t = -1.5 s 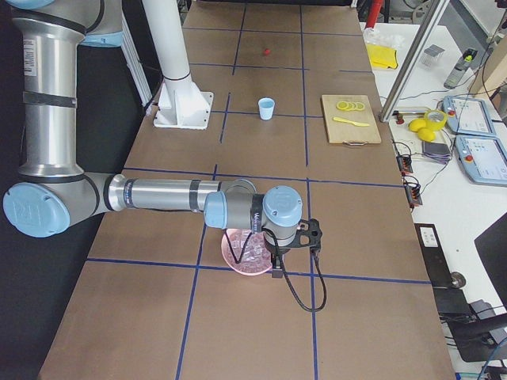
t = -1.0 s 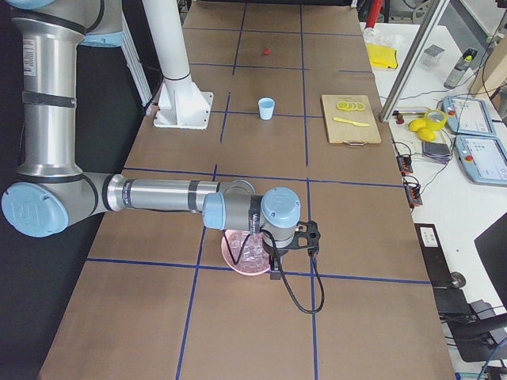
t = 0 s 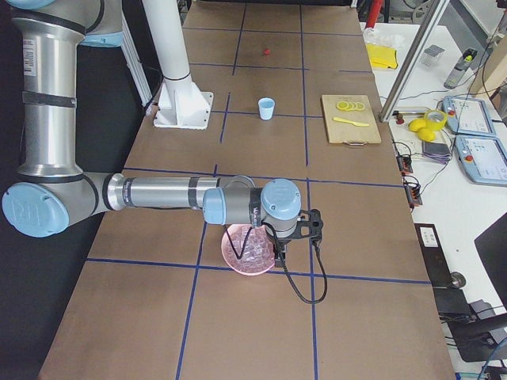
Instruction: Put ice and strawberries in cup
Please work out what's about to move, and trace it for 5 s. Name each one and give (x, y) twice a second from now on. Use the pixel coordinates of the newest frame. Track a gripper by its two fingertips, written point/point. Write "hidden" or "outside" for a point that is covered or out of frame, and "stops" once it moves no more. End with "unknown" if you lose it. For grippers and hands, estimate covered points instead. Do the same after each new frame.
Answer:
black gripper: (280, 268)/(280, 263) (279, 264)/(279, 259) (279, 260)/(279, 256) (279, 257)/(278, 252) (269, 260)/(271, 256) (258, 264)/(263, 260) (250, 268)/(258, 264) stops

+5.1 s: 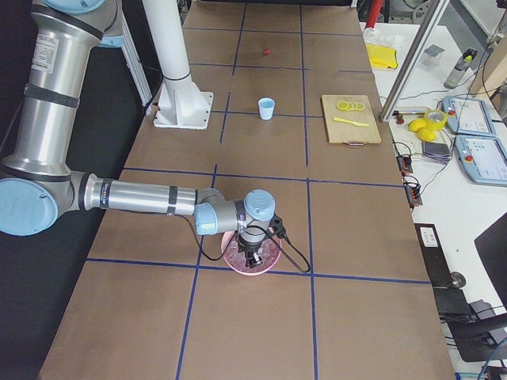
clear ice cube: (254, 264) (254, 264) (254, 264) (256, 258) (259, 246) (262, 234) (265, 206) (268, 160) (270, 114) (269, 100) (266, 97)
black gripper: (251, 267)/(259, 264) (251, 267)/(258, 264) (251, 267)/(258, 264) (253, 260)/(259, 257) (256, 248)/(262, 245) (259, 235)/(265, 233) (262, 206)/(268, 204) (266, 160)/(270, 158) (269, 115)/(272, 112) (268, 100)/(270, 98) (264, 97)/(268, 96)

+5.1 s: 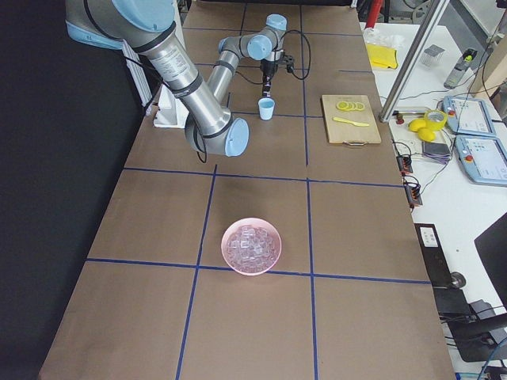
black gripper: (264, 97)/(267, 96) (263, 99)/(267, 97) (263, 100)/(266, 99) (265, 100)/(268, 98) (269, 97)/(271, 95) (273, 94)/(273, 92) (272, 113)/(272, 110) (266, 149)/(266, 146) (258, 191)/(258, 187) (255, 223)/(255, 219) (252, 240)/(253, 235)

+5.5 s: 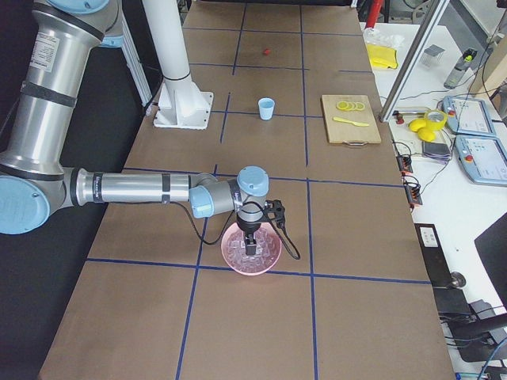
clear ice cube: hidden hidden hidden (249, 253) (249, 252) (249, 251) (248, 240) (257, 210) (272, 172) (282, 134) (273, 105)
black gripper: (250, 255)/(251, 250) (250, 255)/(251, 251) (249, 256)/(251, 252) (248, 256)/(250, 253) (247, 254)/(250, 251) (247, 252)/(250, 249) (245, 241)/(249, 238) (254, 211)/(259, 208) (269, 173)/(274, 170) (280, 135)/(284, 133) (272, 105)/(275, 103)

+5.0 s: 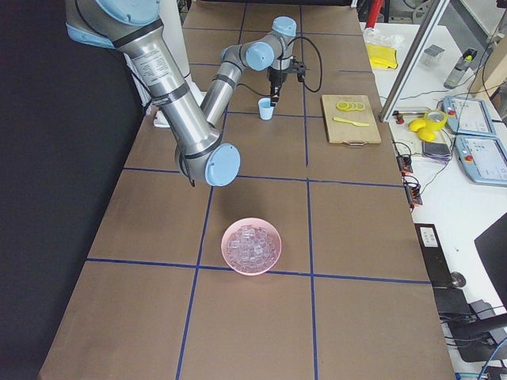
clear ice cube: (273, 105) (270, 97) (268, 96) (266, 99) (264, 101) hidden hidden hidden hidden hidden hidden
black gripper: (273, 106)/(275, 104) (270, 98)/(272, 96) (267, 97)/(270, 95) (265, 100)/(267, 98) (263, 102)/(265, 100) (265, 103)/(266, 100) (272, 121)/(273, 118) (279, 140)/(281, 136) (279, 168)/(280, 164) (273, 204)/(275, 200) (267, 240)/(269, 236)

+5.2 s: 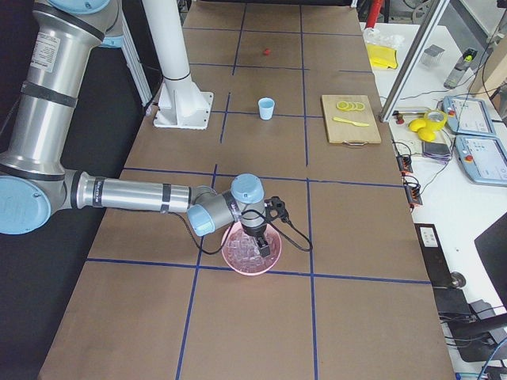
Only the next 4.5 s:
clear ice cube: (263, 257) (263, 257) (263, 257) (263, 257) (263, 257) (262, 256) (261, 253) (273, 212) (286, 168) (292, 144)
black gripper: (265, 257)/(266, 253) (264, 259)/(266, 254) (263, 260)/(265, 256) (262, 260)/(265, 256) (261, 259)/(265, 256) (260, 257)/(265, 254) (259, 255)/(264, 252) (270, 214)/(276, 211) (283, 170)/(289, 167) (289, 146)/(295, 142)

